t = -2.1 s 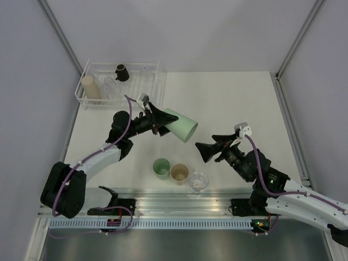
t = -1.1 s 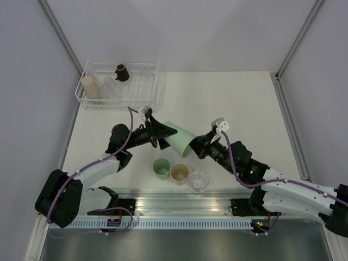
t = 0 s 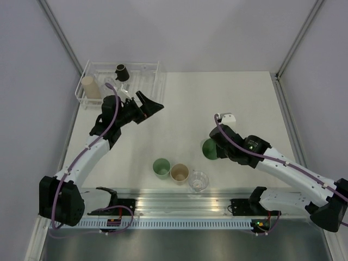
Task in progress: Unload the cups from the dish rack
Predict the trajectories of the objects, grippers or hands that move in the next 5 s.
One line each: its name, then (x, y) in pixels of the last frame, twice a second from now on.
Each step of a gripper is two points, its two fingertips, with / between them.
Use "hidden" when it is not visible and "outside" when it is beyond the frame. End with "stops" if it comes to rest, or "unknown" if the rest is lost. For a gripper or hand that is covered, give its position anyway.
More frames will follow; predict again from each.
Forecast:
tall green cup: (210, 148) (203, 158) (198, 155) stops
tall beige cup: (91, 90) (91, 90) (91, 90) (91, 90) (90, 90) (89, 89) (89, 85) (94, 79) (94, 77) (94, 77) hidden
robot's left gripper: (153, 113)/(162, 106) (137, 112)/(152, 106) (131, 107)/(147, 101) (123, 92)/(140, 85) (107, 92)/(123, 85) (99, 101)/(113, 94) (97, 99)/(112, 92) (96, 98)/(101, 96) (100, 95)/(114, 89) (95, 84)/(110, 77) (90, 89)/(105, 82)
robot's right gripper: (220, 149)/(220, 149) (211, 158)/(211, 158) (198, 155)/(213, 149) (200, 140)/(218, 132) (204, 149)/(222, 141) (203, 149)/(221, 143) (203, 150)/(221, 144) (203, 152)/(221, 145) stops

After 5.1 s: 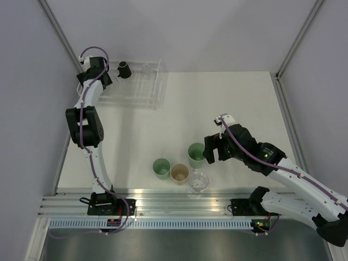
large clear tumbler: hidden hidden hidden hidden (137, 84) (161, 101) (166, 117) (170, 128) (176, 131) (182, 123) (175, 120)
robot's left gripper: (89, 91)/(103, 84) (96, 89)/(107, 84) (96, 95)/(107, 89) (98, 86)/(110, 80) (143, 87)/(153, 80) (161, 105)/(160, 99) (166, 122)/(161, 112) (172, 131)/(168, 122) (174, 128)/(170, 118) (160, 114)/(159, 107) (145, 123)/(155, 119)
robot's right gripper: (204, 153)/(221, 146) (204, 153)/(222, 146) (204, 153)/(222, 146) (205, 154)/(222, 146) (206, 139)/(225, 134) (192, 130)/(208, 121) (179, 129)/(191, 117) (173, 123)/(176, 120) (181, 125)/(181, 125) (190, 112)/(190, 112) (182, 121)/(183, 121)

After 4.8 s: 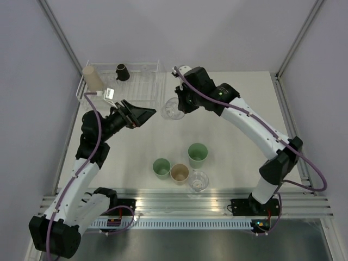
large clear tumbler: (173, 109) (178, 138) (175, 152) stops
robot's left gripper: (147, 111)/(155, 110) (140, 128)/(152, 125) (139, 130)/(151, 126) (140, 131)/(151, 127) (140, 131)/(151, 127) (136, 112)/(148, 107) (118, 82)/(134, 74) (108, 90)/(124, 84) (108, 90)/(123, 85) (103, 86)/(118, 81) (109, 84)/(120, 80)
robot's right gripper: (181, 108)/(181, 108) (186, 136)/(186, 136) (184, 148)/(184, 147) (179, 146)/(181, 145) (179, 147)/(182, 144) (179, 125)/(191, 116) (191, 140)/(206, 130) (196, 145)/(212, 135) (197, 148)/(214, 138) (196, 150)/(213, 140) (195, 151)/(212, 141)

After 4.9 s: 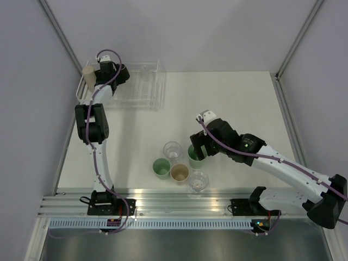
small clear glass: hidden hidden hidden (135, 93) (161, 125) (167, 133) (170, 139) (174, 136) stops
robot's left gripper: (107, 84)/(120, 79) (111, 83)/(120, 80) (110, 84)/(119, 80) (132, 91)/(135, 85) (166, 124)/(163, 116) (172, 134)/(169, 126) (177, 137)/(174, 129) (181, 134)/(178, 126) (180, 128)/(177, 119) (179, 128)/(178, 121) (178, 126)/(176, 118)
robot's right gripper: (195, 151)/(212, 141) (195, 152)/(211, 142) (196, 150)/(212, 140) (199, 139)/(217, 132) (182, 137)/(197, 128) (172, 136)/(185, 125) (176, 132)/(178, 131) (183, 132)/(184, 131) (195, 128)/(195, 128) (192, 131)/(192, 131) (178, 143)/(186, 135)

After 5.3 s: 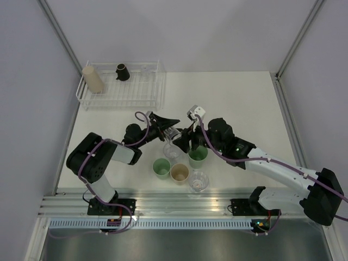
small clear glass: (173, 135) (175, 132) (184, 124) (207, 111) (199, 128) (193, 138) (190, 143) stops
robot's left gripper: (182, 128)/(180, 121) (184, 128)/(181, 119) (182, 115)/(175, 100) (166, 111)/(165, 105) (151, 125)/(159, 124) (147, 132)/(156, 134) (147, 134)/(157, 135) (147, 134)/(156, 136) (139, 137)/(151, 139) (135, 142)/(148, 145) (135, 143)/(148, 146)
robot's right gripper: (173, 141)/(181, 133) (180, 130)/(180, 130) (189, 125)/(189, 125) (212, 108)/(213, 108) (206, 128)/(206, 128) (198, 140)/(198, 140) (195, 142)/(198, 140) (188, 128)/(205, 120) (211, 135)/(230, 130) (219, 131)/(238, 128) (218, 132)/(237, 129)

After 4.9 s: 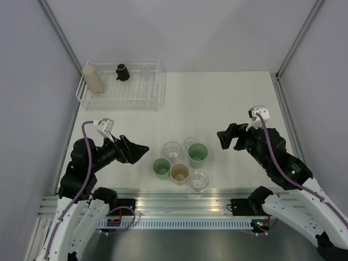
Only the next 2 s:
robot's left gripper: (135, 144)/(148, 147) (129, 137)/(142, 140) (116, 127)/(131, 128) (114, 125)/(129, 125) (115, 126)/(130, 126)

